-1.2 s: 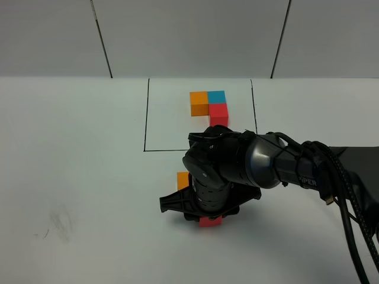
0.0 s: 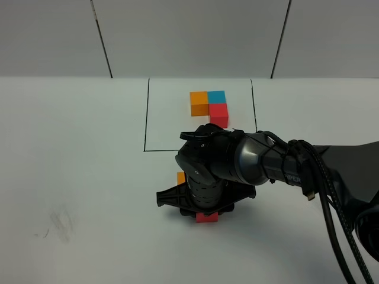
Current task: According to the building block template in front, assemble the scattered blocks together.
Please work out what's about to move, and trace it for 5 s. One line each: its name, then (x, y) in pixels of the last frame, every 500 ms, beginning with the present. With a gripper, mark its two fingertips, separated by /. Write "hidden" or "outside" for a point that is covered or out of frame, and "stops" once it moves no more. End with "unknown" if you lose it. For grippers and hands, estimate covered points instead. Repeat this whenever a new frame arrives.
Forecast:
red cube: (207, 208) (209, 206) (210, 204) (211, 204) stops
black robot gripper: (194, 212)/(220, 211) (196, 210)/(222, 209) (197, 208)/(224, 207) (197, 209)/(227, 207) (196, 208)/(245, 201) (215, 175)/(249, 157) (252, 122)/(238, 96) outside outside outside outside

